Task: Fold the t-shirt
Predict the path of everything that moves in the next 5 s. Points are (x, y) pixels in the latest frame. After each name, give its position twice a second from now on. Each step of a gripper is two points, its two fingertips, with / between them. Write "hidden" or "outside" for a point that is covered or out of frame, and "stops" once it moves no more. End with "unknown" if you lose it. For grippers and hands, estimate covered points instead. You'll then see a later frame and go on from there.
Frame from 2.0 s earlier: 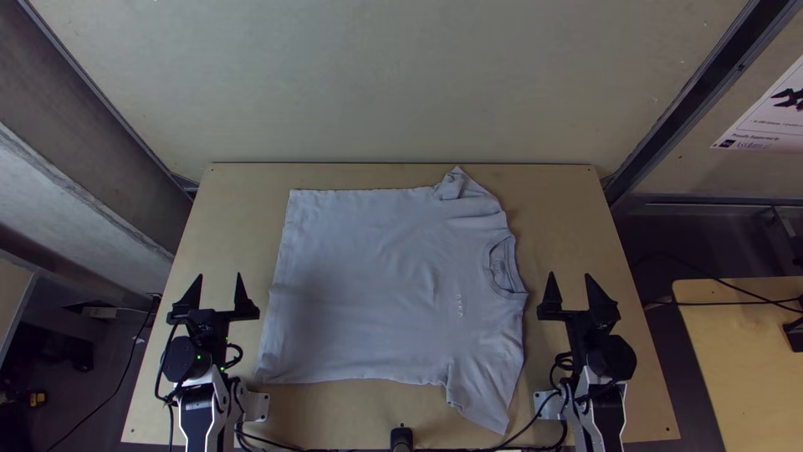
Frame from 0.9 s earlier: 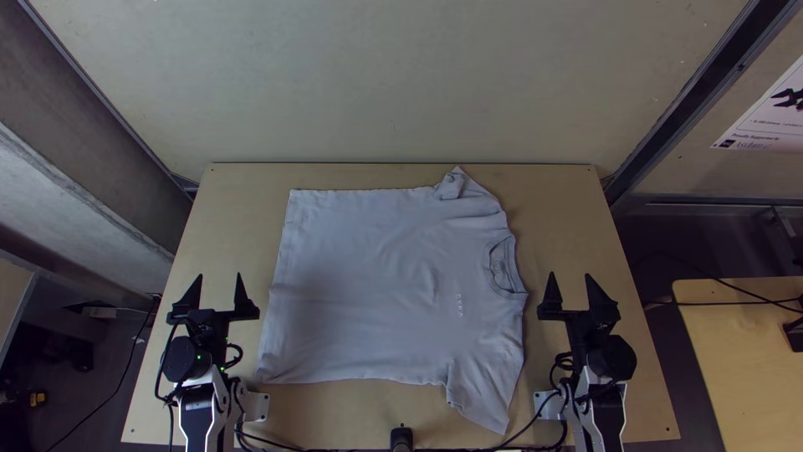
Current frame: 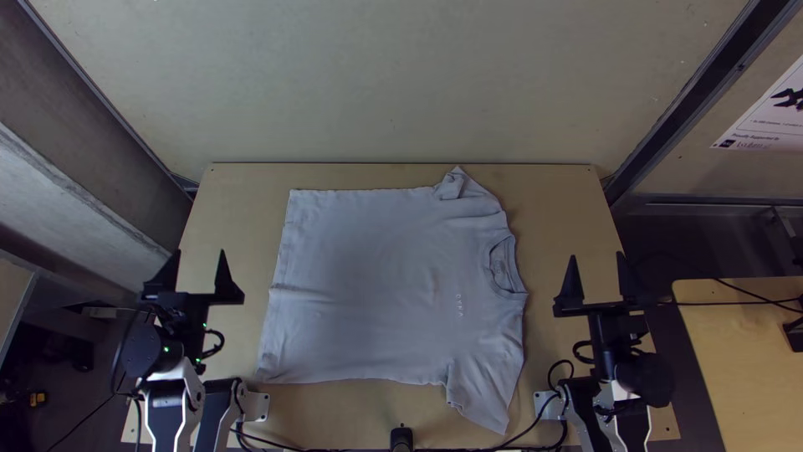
robot's left gripper: (181, 246)/(229, 247) (150, 175)/(204, 177) (178, 132)/(223, 129) (212, 150)/(250, 147) (249, 175)/(282, 173) (265, 190)/(295, 189) (272, 193)/(302, 192) stops
robot's right gripper: (570, 253)/(619, 249) (593, 183)/(651, 178) (569, 113)/(620, 111) (525, 125)/(565, 127) (507, 135)/(543, 139) (502, 146)/(537, 151) (500, 150)/(535, 154) (496, 162)/(527, 167) (475, 179)/(504, 182) (469, 184)/(497, 187) (465, 185)/(492, 188)

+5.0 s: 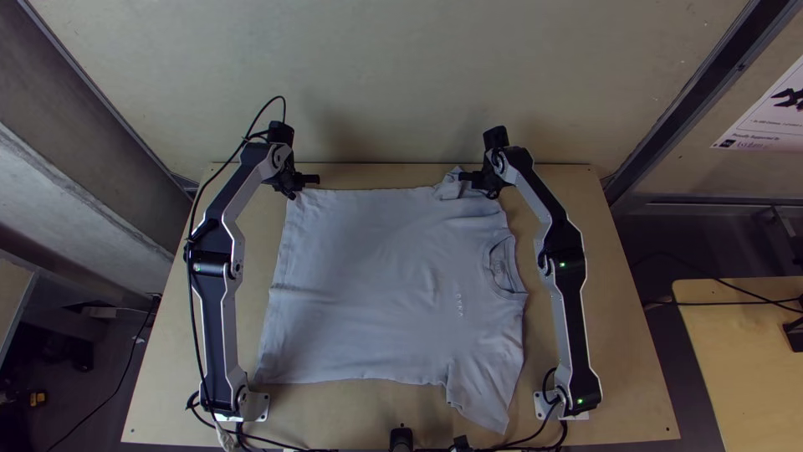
robot's left gripper: (274, 188)/(305, 188) (277, 182)/(303, 181) (294, 173)/(294, 173) (286, 178)/(291, 178) (287, 179)/(287, 179) (279, 179)/(279, 179) (273, 200)/(273, 200) (274, 232)/(274, 232) (263, 244)/(294, 240) (258, 237)/(289, 231) (237, 248)/(271, 246)
robot's right gripper: (465, 185)/(492, 188) (471, 185)/(499, 188) (487, 172)/(515, 177) (483, 160)/(510, 164) (490, 163)/(519, 167) (496, 182)/(526, 184) (501, 208)/(534, 210) (500, 244)/(533, 245) (500, 257)/(531, 257) (516, 256)/(550, 258) (537, 261)/(578, 268)

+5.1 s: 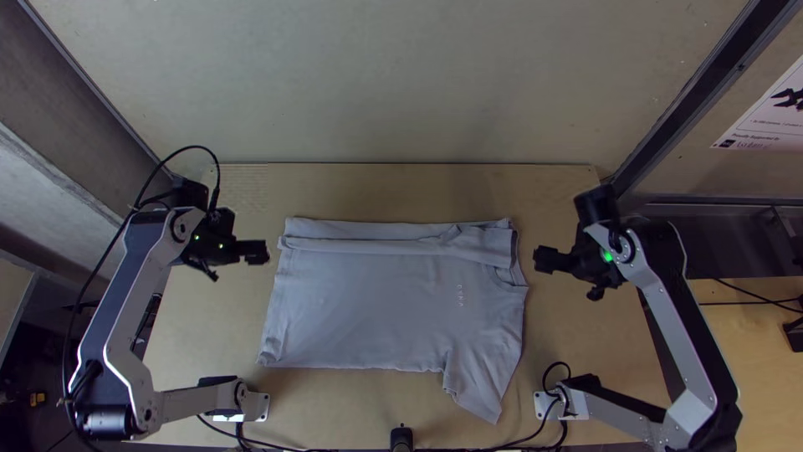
light grey t-shirt: (399, 303) (399, 303) (399, 303) (399, 303) (399, 303) (399, 302) (399, 300) (400, 291) (400, 283) (400, 273) (399, 264)
robot's left gripper: (234, 259)/(268, 258) (232, 329)/(266, 340) (237, 352)/(267, 371) (245, 349)/(274, 367) (250, 350)/(278, 371) (249, 349)/(277, 369) (250, 345)/(278, 363) (244, 343)/(273, 359) (243, 325)/(273, 339) (242, 290)/(274, 302) (265, 263)/(265, 263)
robot's right gripper: (539, 266)/(581, 275) (528, 293)/(569, 304) (519, 320)/(560, 328) (516, 326)/(556, 332) (514, 343)/(554, 347) (496, 368)/(535, 368) (487, 379)/(524, 376) (481, 380)/(517, 376) (486, 357)/(523, 355) (492, 307)/(528, 307) (490, 276)/(525, 276)

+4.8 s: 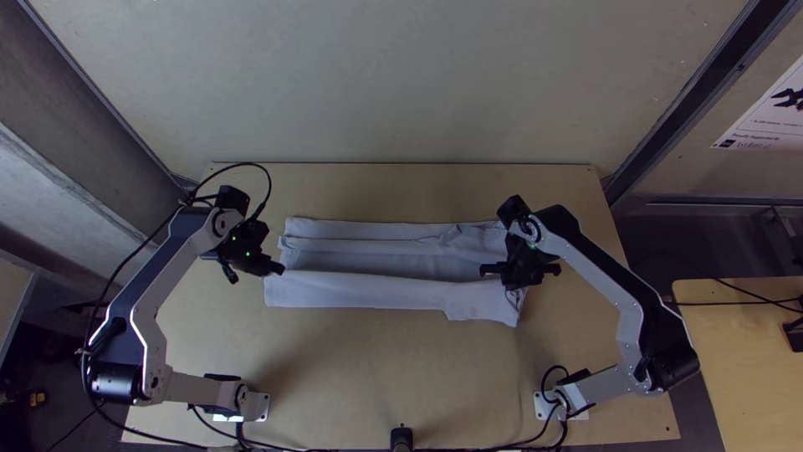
light grey t-shirt: (399, 267) (400, 260) (401, 257) (401, 256) (401, 256) (401, 256) (401, 256) (405, 256) (412, 256) (410, 256) (358, 254)
robot's left gripper: (249, 270)/(276, 279) (270, 248)/(274, 250) (284, 232)/(284, 232) (270, 226)/(299, 233) (258, 221)/(284, 216) (240, 240)/(259, 228) (255, 260)/(270, 246) (297, 256)/(314, 246) (325, 250)/(348, 246) (326, 248)/(353, 247) (252, 246)/(282, 242)
robot's right gripper: (490, 290)/(525, 289) (490, 264)/(524, 264) (491, 241)/(523, 243) (496, 243)/(527, 244) (513, 223)/(548, 225) (529, 193)/(569, 197) (532, 198)/(573, 206) (530, 203)/(571, 211) stops

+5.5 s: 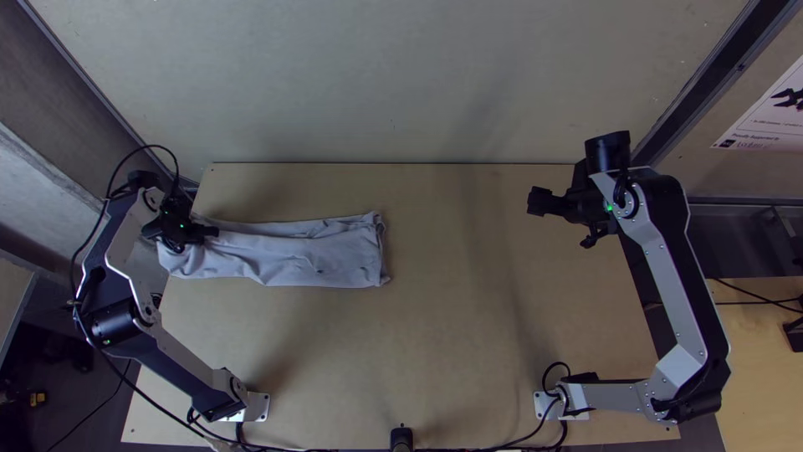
light grey t-shirt: (277, 251) (285, 250) (307, 251) (323, 253) stops
robot's left gripper: (180, 242)/(214, 242) (199, 214)/(235, 229) (271, 232)/(300, 253) (313, 227)/(342, 247) (373, 231)/(404, 231) (336, 202)/(369, 207) (231, 152)/(273, 156) (116, 141)/(175, 141) (97, 208)/(159, 201) (151, 258)/(201, 251) (191, 269)/(233, 265)
robot's right gripper: (527, 205)/(567, 214) (538, 207)/(577, 218) (542, 215)/(580, 227) (545, 220)/(584, 232) (546, 221)/(584, 233) (554, 189)/(594, 197) (597, 124)/(646, 129) (702, 122)/(776, 128) (688, 203)/(763, 207) (608, 256)/(665, 257) (562, 262)/(604, 263)

